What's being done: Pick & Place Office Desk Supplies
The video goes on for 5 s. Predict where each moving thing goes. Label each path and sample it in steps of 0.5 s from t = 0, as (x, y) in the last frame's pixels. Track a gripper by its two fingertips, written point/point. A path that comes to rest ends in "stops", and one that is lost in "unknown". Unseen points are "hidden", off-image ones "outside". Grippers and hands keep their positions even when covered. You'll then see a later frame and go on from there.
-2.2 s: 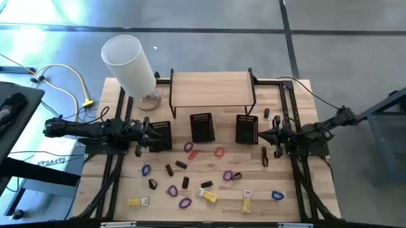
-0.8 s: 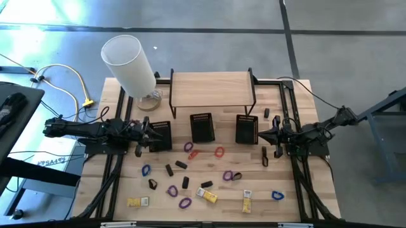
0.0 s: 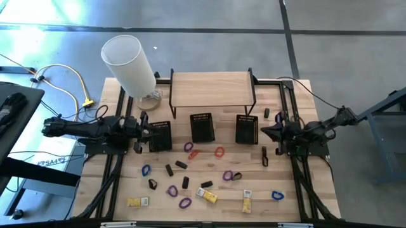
robot's left gripper: (162, 130)/(161, 134) (177, 144)/(177, 146) (184, 160)/(184, 161) (188, 170)/(188, 171) stops
robot's right gripper: (261, 128)/(261, 128) (256, 135)/(256, 135) (240, 161)/(240, 161) (234, 164)/(234, 164) (229, 170)/(230, 162) (226, 174)/(226, 165) (225, 177)/(224, 169) (226, 175)/(225, 169) (226, 169)/(226, 169) (241, 146)/(241, 145) (255, 123)/(255, 123)

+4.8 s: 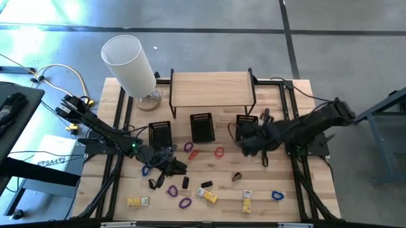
robot's right gripper: (252, 128)/(252, 128) (249, 123)/(250, 122) (245, 123)/(246, 123) (245, 123)/(248, 118) (259, 132)/(263, 129) (268, 149)/(271, 146) (262, 164)/(267, 158) (268, 162)/(274, 156) (263, 163)/(269, 158) stops

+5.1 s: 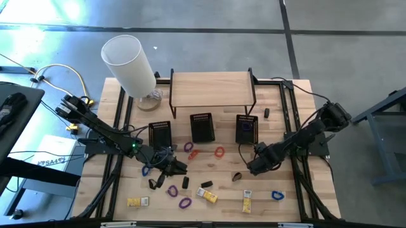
black hair tie: hidden hidden hidden (223, 168) (211, 166) (208, 163) (206, 162) stops
robot's left gripper: (187, 173)/(187, 174) (190, 166)/(190, 167) (194, 163)/(194, 165) (202, 159)/(200, 168) (205, 158)/(203, 167) stops
robot's right gripper: (262, 163)/(268, 159) (264, 161)/(264, 161) (243, 166)/(243, 166) (223, 171)/(223, 171) (212, 168)/(212, 168) (208, 163)/(208, 163) (204, 163)/(204, 163) stops

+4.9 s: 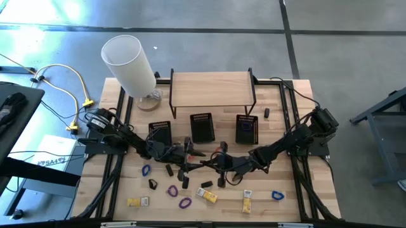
robot's left gripper: (206, 157)/(204, 166) (206, 157)/(204, 166) (206, 157)/(205, 165) (205, 161)/(205, 161) (203, 165)/(203, 165) (184, 151)/(184, 151) (173, 136)/(173, 136) (160, 137)/(160, 137) (159, 138)/(159, 139) (159, 134)/(161, 136) (159, 132)/(161, 134)
robot's right gripper: (203, 164)/(203, 164) (203, 164)/(203, 164) (204, 164)/(204, 164) (204, 165)/(204, 165) (205, 175)/(205, 167) stops

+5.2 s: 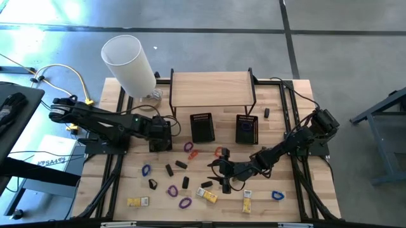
robot's left gripper: (159, 133)/(161, 134) (159, 137)/(161, 139) (158, 137)/(162, 141) (158, 134)/(164, 141) (158, 148)/(160, 157) (146, 163)/(148, 173) (152, 172)/(150, 183) (145, 173)/(145, 183) (144, 170)/(144, 180) (147, 167)/(148, 177) (146, 168)/(148, 178)

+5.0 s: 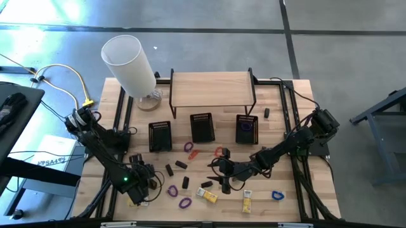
blue hair tie: hidden hidden hidden hidden (192, 182) (199, 183) (202, 184) (202, 184) (208, 175) (218, 158) (239, 138)
robot's left gripper: (146, 168)/(148, 178) (145, 169)/(147, 178) (145, 172)/(146, 172) (160, 177)/(160, 177) (192, 186)/(192, 187) (200, 187)/(200, 188) (200, 187)/(200, 187) (200, 185)/(199, 186) (202, 178)/(200, 186) (199, 177)/(197, 185) (196, 181)/(194, 189)
robot's right gripper: (207, 177)/(207, 167) (207, 177)/(207, 167) (207, 178)/(208, 168) (206, 187)/(204, 177) (204, 182)/(203, 172) (205, 188)/(202, 177) (205, 187)/(203, 182) (204, 185)/(204, 185) (206, 183)/(206, 183) (220, 158)/(220, 158) (242, 138)/(242, 138)

